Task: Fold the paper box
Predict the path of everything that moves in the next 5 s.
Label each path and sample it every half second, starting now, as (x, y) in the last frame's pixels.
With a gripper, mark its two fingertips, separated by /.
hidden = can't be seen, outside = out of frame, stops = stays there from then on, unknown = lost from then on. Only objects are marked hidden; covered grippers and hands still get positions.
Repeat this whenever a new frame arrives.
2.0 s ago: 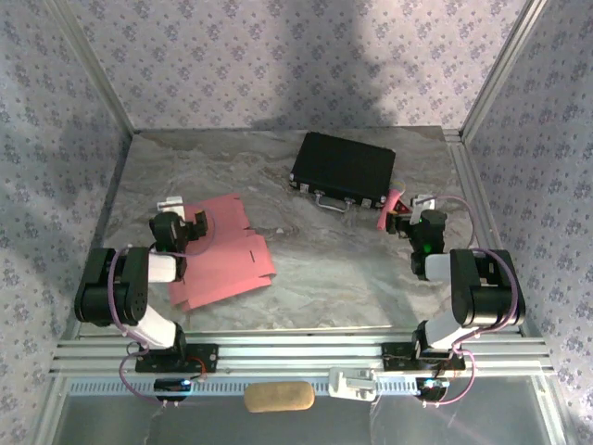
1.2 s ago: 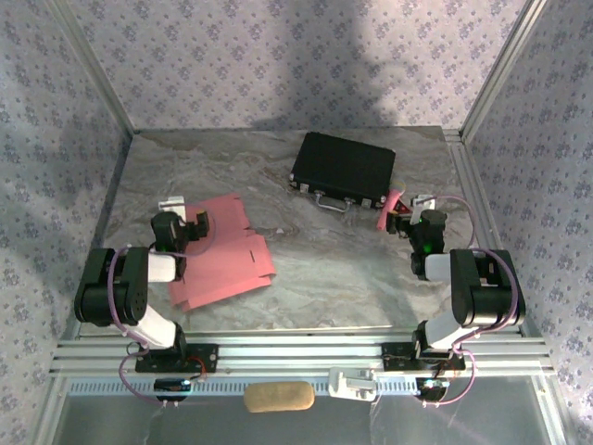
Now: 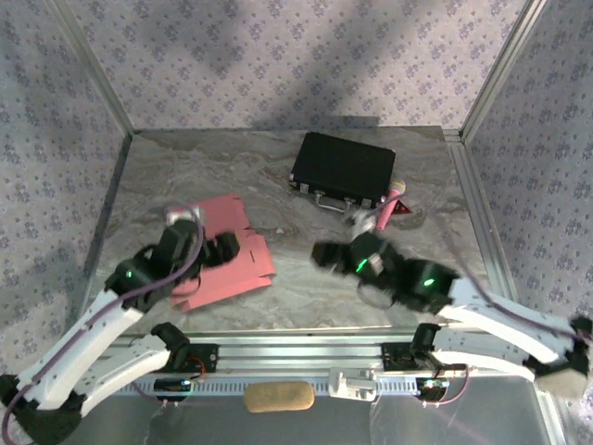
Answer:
pink and white paper box: (218, 251) (218, 251) (225, 240) (231, 229) (238, 218) (249, 215) (260, 211) (269, 209) (287, 193) (300, 242) (304, 243)
robot's left gripper: (209, 245)/(232, 237) (184, 277)/(203, 267) (183, 279)/(200, 270) (186, 279)/(201, 270) (190, 277)/(209, 269) (197, 240)/(229, 247) (227, 227)/(257, 250) (235, 225)/(244, 231) (245, 218)/(245, 219) (264, 228)/(265, 228) (270, 233)/(271, 233)
robot's right gripper: (315, 245)/(335, 247) (239, 309)/(253, 315) (237, 287)/(245, 297) (236, 280)/(237, 282) (254, 241)/(254, 241) (285, 208)/(285, 208) (294, 202)/(294, 202) (292, 204)/(293, 204) (317, 167)/(329, 189) (338, 171)/(351, 191) (314, 196)/(323, 212)

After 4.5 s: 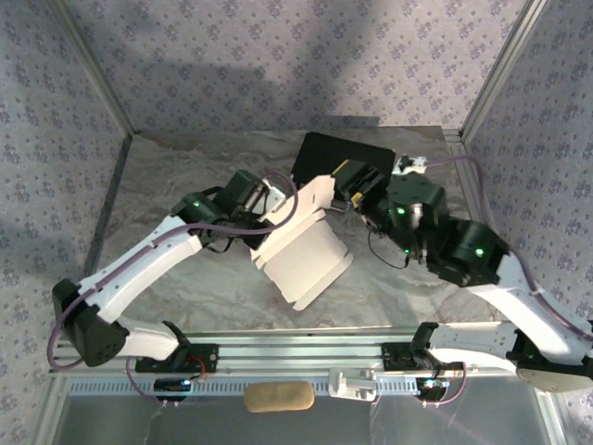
pink and white paper box: (300, 242) (304, 243) (307, 244) (308, 243) (308, 242) (308, 242) (310, 240) (314, 237) (318, 234) (321, 222) (324, 212)
robot's left gripper: (264, 227)/(265, 228) (270, 233)/(270, 233) (275, 231)/(275, 231) (275, 230)/(275, 231) (253, 211)/(273, 220) (261, 229)/(276, 223) (266, 227)/(280, 220) (270, 224)/(285, 216) (276, 218)/(291, 212) (280, 217)/(296, 211) (290, 218)/(307, 212)
robot's right gripper: (338, 170)/(352, 190) (315, 196)/(324, 212) (300, 204)/(305, 215) (299, 208)/(300, 211) (301, 212)/(301, 212) (299, 213)/(299, 213) (305, 205)/(305, 205) (311, 207)/(311, 207) (313, 198)/(313, 198) (315, 191)/(315, 191) (318, 186)/(318, 186)

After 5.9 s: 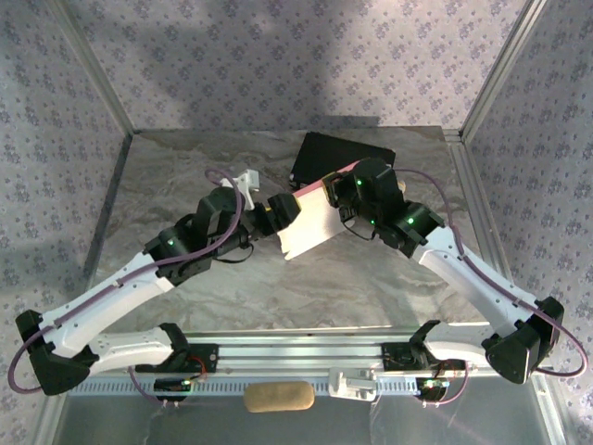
pink and white paper box: (322, 207) (322, 207) (321, 207) (324, 209) (327, 211) (327, 207) (320, 189) (317, 194) (319, 195) stops
robot's left gripper: (280, 212)/(298, 203) (273, 210)/(283, 205) (266, 213)/(282, 206) (283, 216)/(295, 202) (282, 216)/(292, 202) (283, 212)/(294, 196) (277, 204)/(285, 192) (272, 201)/(277, 196) (276, 207)/(280, 203) (285, 220)/(299, 213) (306, 240)/(321, 235)

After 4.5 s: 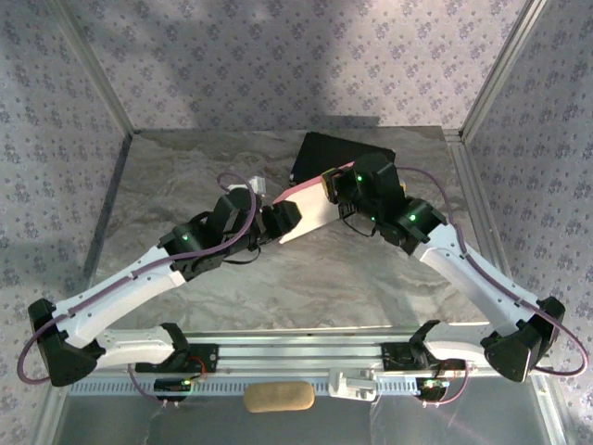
pink and white paper box: (319, 201) (318, 199) (318, 197) (316, 196) (315, 195) (316, 196) (312, 195) (313, 198) (334, 222) (320, 243) (319, 253)
robot's left gripper: (285, 220)/(299, 212) (307, 240)/(322, 235) (288, 206)/(304, 198) (275, 196)/(284, 186) (268, 198)/(275, 190) (277, 201)/(283, 196) (280, 201)/(292, 194) (262, 213)/(276, 204) (218, 228)/(230, 218) (217, 252)/(228, 243) (228, 266)/(239, 261)
robot's right gripper: (324, 178)/(324, 178) (326, 177)/(326, 177) (326, 175)/(326, 175) (326, 174)/(326, 174) (325, 174)/(325, 174) (325, 174)/(325, 175) (322, 174)/(322, 175) (323, 182)/(323, 182) (333, 200)/(333, 201) (314, 199)/(314, 200) (305, 213)/(306, 213)

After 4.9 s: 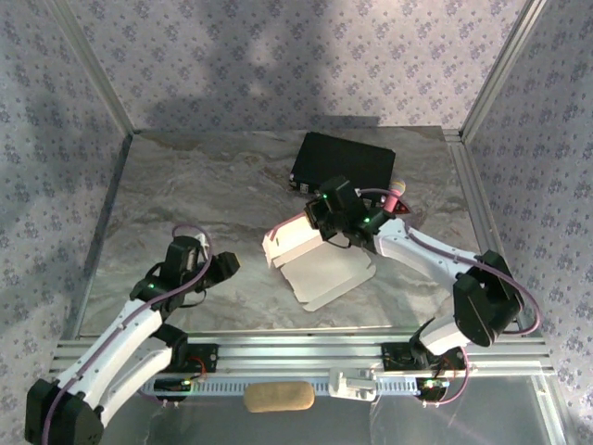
pink and white paper box: (319, 252) (322, 259) (323, 259) (315, 249) (311, 244) (313, 244) (314, 244) (312, 243) (309, 241) (304, 238) (297, 238)
robot's left gripper: (226, 267)/(237, 261) (241, 265)/(253, 264) (249, 266)/(264, 267) (227, 254)/(244, 253) (235, 257)/(250, 258) (248, 257)/(262, 262) (260, 256)/(274, 264) (267, 251)/(279, 258) (263, 249)/(275, 254) (258, 242)/(270, 246) (248, 235)/(261, 238)
robot's right gripper: (307, 213)/(307, 213) (302, 219)/(302, 219) (305, 222)/(305, 222) (298, 210)/(298, 210) (300, 218)/(300, 218) (299, 218)/(299, 218) (299, 216)/(299, 216) (298, 217)/(298, 217) (295, 218)/(295, 218) (289, 213)/(289, 213) (284, 214)/(284, 214)

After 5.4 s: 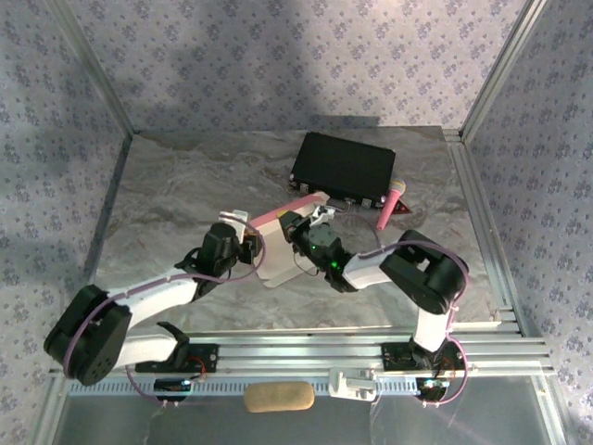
pink and white paper box: (290, 239) (302, 266) (309, 267) (315, 268) stops
robot's left gripper: (245, 233)/(258, 235) (245, 241)/(263, 246) (236, 253)/(249, 255) (252, 254)/(264, 257) (263, 249)/(274, 254) (267, 245)/(278, 250) (269, 242)/(278, 246) (272, 239)/(276, 240) (270, 241)/(277, 243) (271, 241)/(290, 250) (255, 247)/(266, 253)
robot's right gripper: (280, 214)/(280, 214) (296, 228)/(296, 229) (300, 229)/(300, 229) (307, 226)/(307, 226) stops

